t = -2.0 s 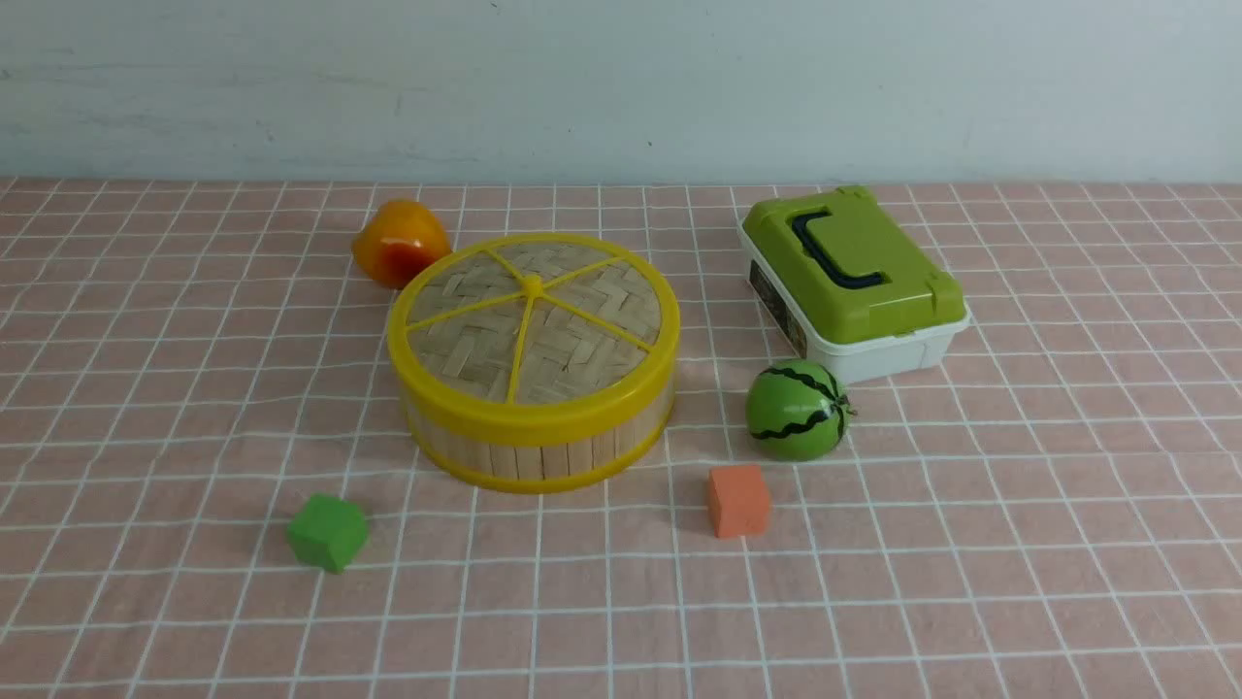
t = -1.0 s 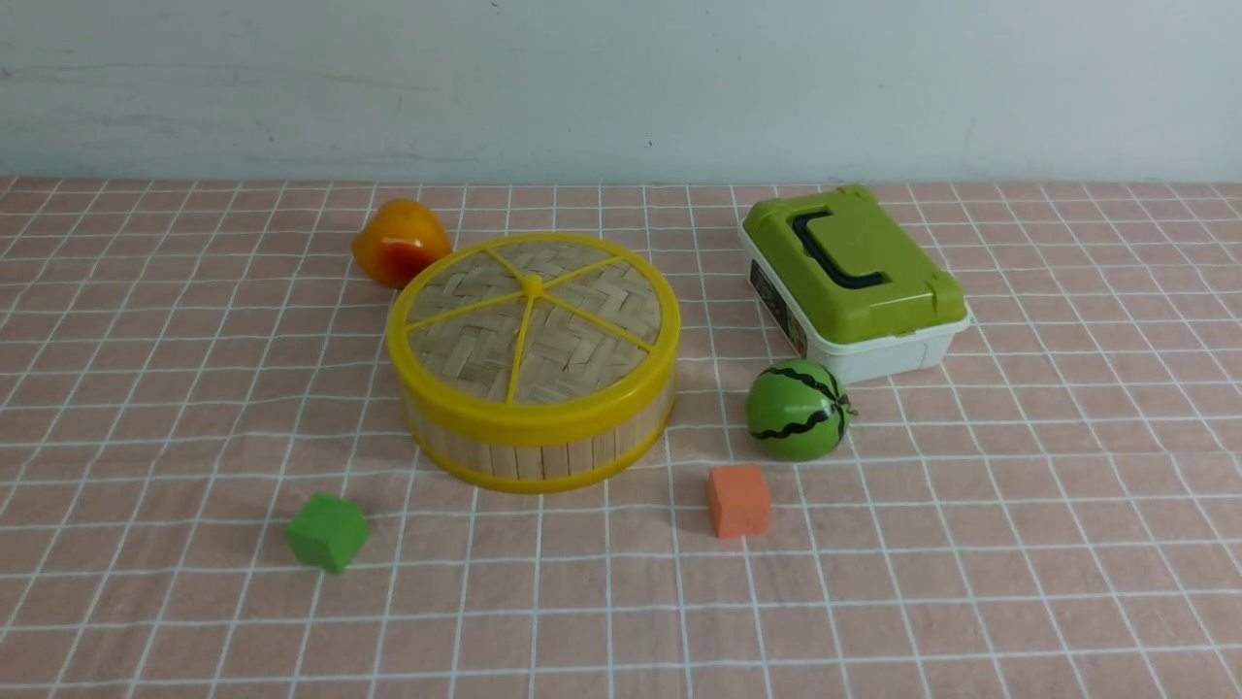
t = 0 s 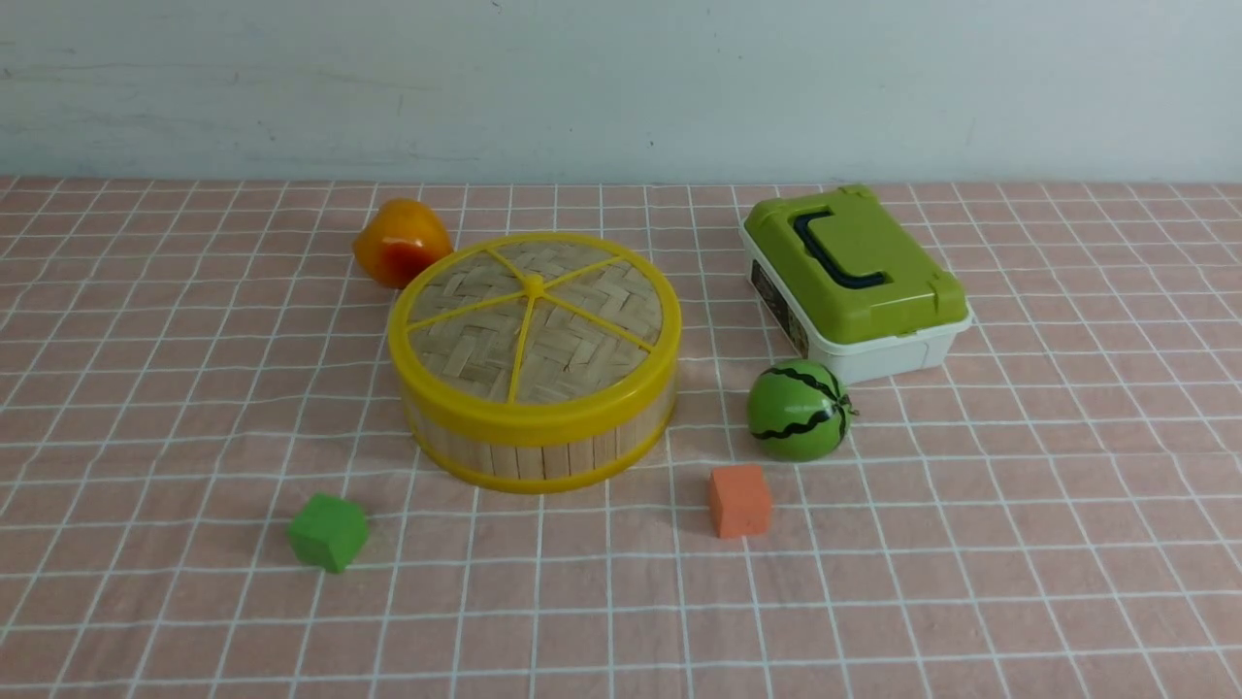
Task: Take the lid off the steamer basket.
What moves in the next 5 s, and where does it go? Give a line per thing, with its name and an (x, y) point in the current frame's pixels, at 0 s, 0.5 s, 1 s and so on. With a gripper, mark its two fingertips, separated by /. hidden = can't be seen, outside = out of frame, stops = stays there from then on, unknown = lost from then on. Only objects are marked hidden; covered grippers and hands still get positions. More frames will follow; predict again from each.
yellow-rimmed woven steamer lid: (536, 328) (536, 328) (536, 328) (536, 328) (536, 328) (536, 328) (536, 328) (536, 328) (538, 329) (533, 293) (393, 196)
robot's left gripper: outside outside (85, 341)/(85, 341) (384, 297)/(384, 297) (509, 248)/(530, 249) (495, 260)/(546, 263) (522, 278)/(571, 288) (526, 281)/(575, 284) (532, 283)/(557, 285) (534, 267)/(550, 268) outside

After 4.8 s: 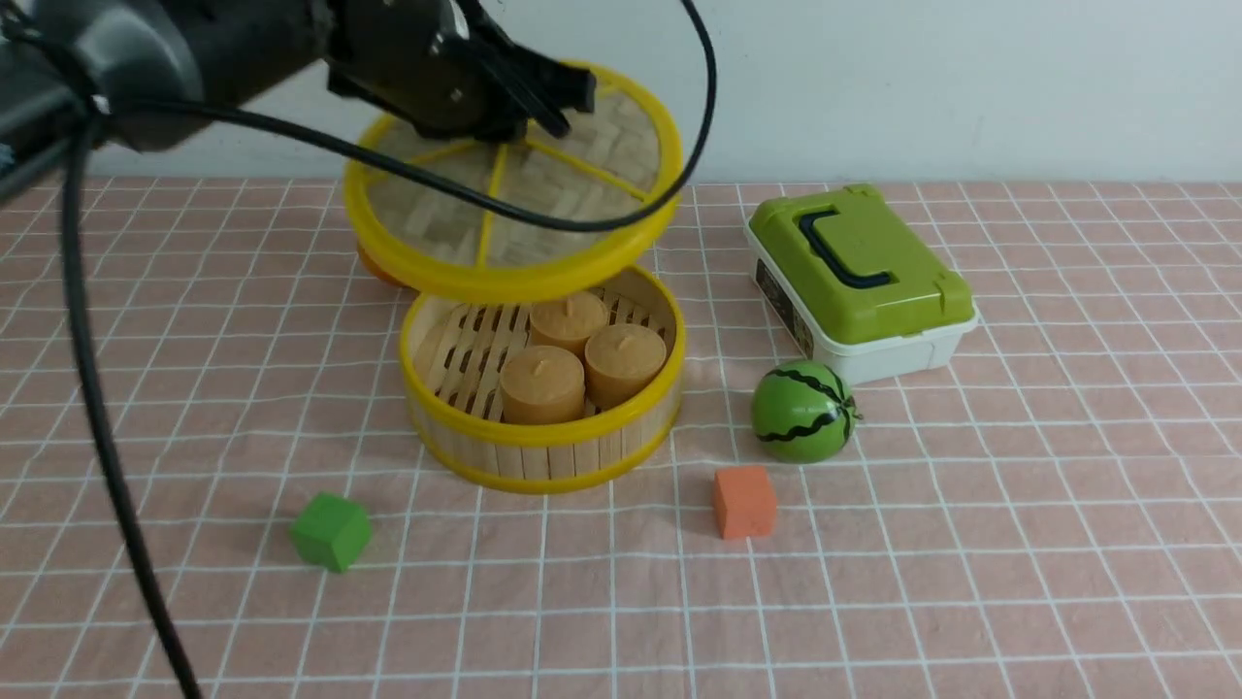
yellow-rimmed woven steamer lid: (512, 183) (214, 217) (201, 355) (250, 395) stops
robot's left gripper: (491, 110)/(509, 110) (93, 23)/(117, 22) (201, 326)/(218, 324) (243, 348)/(270, 345) (42, 31)/(46, 31) outside outside outside outside outside outside

